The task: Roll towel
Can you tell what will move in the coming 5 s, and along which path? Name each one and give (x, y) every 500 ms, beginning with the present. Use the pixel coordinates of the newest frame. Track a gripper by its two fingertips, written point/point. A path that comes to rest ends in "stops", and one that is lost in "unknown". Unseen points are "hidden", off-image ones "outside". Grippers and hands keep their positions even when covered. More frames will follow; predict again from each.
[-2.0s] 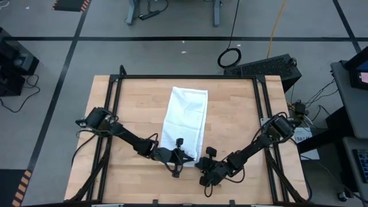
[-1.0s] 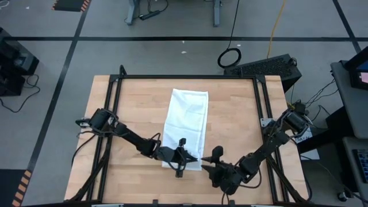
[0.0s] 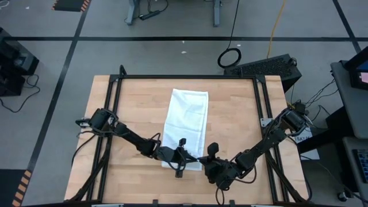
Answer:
white towel: (186, 130) (187, 131) (187, 131) (188, 132) (189, 133) (191, 135) stops
robot's left gripper: (198, 160)/(197, 160) (184, 163)/(183, 172) (171, 163)/(171, 172) (168, 161)/(169, 169) (169, 164)/(170, 166) (169, 165)/(170, 166) (169, 164)/(169, 166) (169, 163)/(169, 165) (175, 159)/(175, 161) (177, 154)/(177, 156) (177, 155)/(177, 157)
robot's right gripper: (198, 159)/(198, 158) (201, 163)/(201, 163) (201, 164)/(201, 164) (201, 164)/(201, 164) (209, 168)/(209, 168) (210, 170)/(210, 170) (213, 173)/(212, 170) (218, 176)/(216, 168) (212, 171)/(212, 168) (212, 174)/(212, 174) (209, 170)/(209, 169)

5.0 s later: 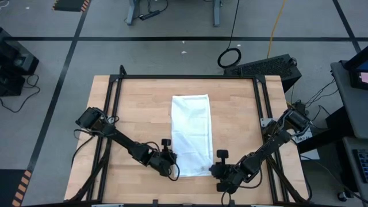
white towel: (192, 136) (192, 136) (192, 136) (193, 136) (194, 138) (187, 139) (182, 140) stops
robot's left gripper: (177, 155)/(177, 157) (178, 155)/(178, 157) (180, 156)/(180, 158) (180, 156)/(180, 158) (182, 149)/(182, 150) (175, 149)/(175, 150) (163, 147)/(162, 148) (170, 143)/(169, 145) (171, 137)/(171, 139) stops
robot's right gripper: (209, 170)/(209, 169) (211, 175)/(211, 175) (208, 168)/(208, 168) (212, 170)/(212, 170) (213, 174)/(213, 174) (209, 178)/(209, 178) (208, 136)/(208, 136) (209, 114)/(209, 114) stops

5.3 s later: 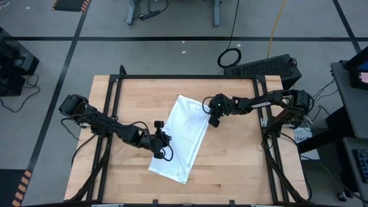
robot's left gripper: (171, 137)/(171, 138) (171, 137)/(171, 138) (171, 137)/(171, 138) (171, 137)/(171, 138) (171, 137)/(171, 138) (170, 137)/(170, 138) (170, 142)/(170, 144) (168, 147)/(168, 149) (166, 154)/(165, 156) (165, 159)/(165, 160) (167, 160)/(166, 161)
robot's right gripper: (208, 112)/(209, 112) (208, 113)/(209, 111) (207, 111)/(207, 110) (207, 111)/(207, 110) (207, 112)/(208, 109) (209, 108)/(209, 108) (211, 105)/(211, 105) (212, 101)/(212, 101) (213, 100)/(213, 100) (215, 99)/(215, 99) (216, 96)/(217, 95)

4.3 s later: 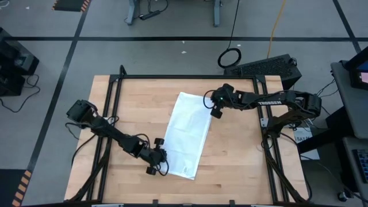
robot's left gripper: (164, 158)/(164, 160) (166, 160)/(165, 161) (167, 160)/(167, 161) (170, 160)/(169, 162) (171, 163)/(170, 165) (169, 166)/(169, 168) (172, 166)/(171, 167) (175, 164)/(175, 166) (174, 166)/(174, 168) (179, 153)/(179, 155) (176, 162)/(175, 163)
robot's right gripper: (213, 100)/(213, 100) (216, 97)/(216, 97) (214, 99)/(216, 96) (214, 105)/(214, 105) (213, 104)/(213, 104) (215, 101)/(215, 101) (209, 107)/(209, 107) (207, 105)/(207, 105) (205, 103)/(205, 103) (200, 123)/(200, 123) (198, 157)/(198, 157)

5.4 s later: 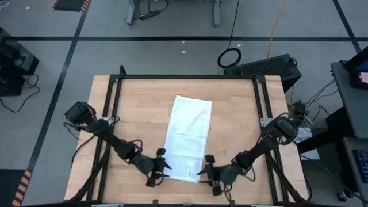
white towel: (187, 139) (187, 139) (187, 140) (187, 141) (187, 141) (186, 145) (187, 147) (187, 145) (183, 148) (182, 149) (182, 146)
robot's left gripper: (171, 169)/(169, 176) (164, 175)/(159, 187) (162, 179)/(158, 188) (162, 175)/(158, 184) (162, 175)/(159, 180) (161, 180)/(161, 180) (164, 178)/(164, 178) (163, 187)/(163, 188) (162, 180)/(162, 180) (159, 189)/(159, 189) (160, 173)/(160, 174)
robot's right gripper: (198, 182)/(197, 175) (195, 190)/(194, 181) (196, 187)/(197, 179) (197, 184)/(197, 181) (197, 182)/(197, 181) (198, 185)/(198, 184) (199, 187)/(199, 187) (202, 187)/(202, 187) (201, 184)/(201, 183) (203, 186)/(203, 186) (201, 175)/(201, 175)

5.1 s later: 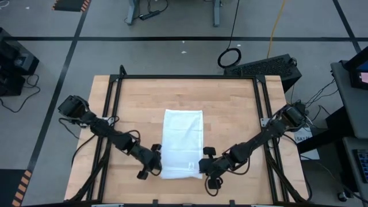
robot's left gripper: (159, 170)/(159, 171) (161, 165)/(160, 166) (161, 164)/(161, 164) (163, 161)/(163, 163) (165, 160)/(163, 166) (165, 171)/(162, 183) (166, 166)/(164, 178) (166, 168)/(166, 170) stops
robot's right gripper: (201, 173)/(201, 173) (201, 167)/(201, 167) (200, 166)/(200, 162) (197, 179)/(197, 170) (192, 178)/(194, 168) (192, 179)/(194, 166) (192, 179)/(194, 166) (197, 183)/(198, 170) (195, 181)/(196, 168) (194, 177)/(196, 164) (195, 176)/(195, 175)

